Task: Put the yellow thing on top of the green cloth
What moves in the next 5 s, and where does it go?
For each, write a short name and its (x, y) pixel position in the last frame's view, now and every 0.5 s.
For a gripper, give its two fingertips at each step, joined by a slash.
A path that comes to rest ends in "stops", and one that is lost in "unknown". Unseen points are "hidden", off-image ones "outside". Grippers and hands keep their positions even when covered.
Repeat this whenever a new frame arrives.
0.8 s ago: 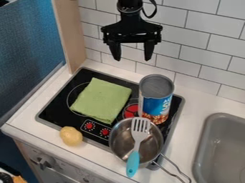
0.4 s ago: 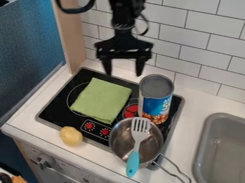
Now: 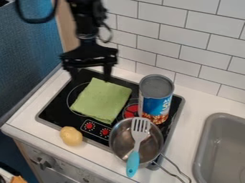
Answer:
yellow potato: (71, 136) (71, 136) (71, 136) (72, 136) (73, 137) (72, 138) (69, 128) (77, 105) (92, 89) (101, 87) (105, 91)
black robot gripper: (75, 83)/(107, 81) (57, 114)/(88, 107) (52, 129)/(82, 122) (56, 138)/(85, 130) (60, 144)/(88, 135) (59, 146)/(85, 138) (58, 136)/(82, 129) (65, 113)/(89, 106) (81, 96)/(103, 89) (90, 94)/(111, 87) (93, 98)/(115, 91)

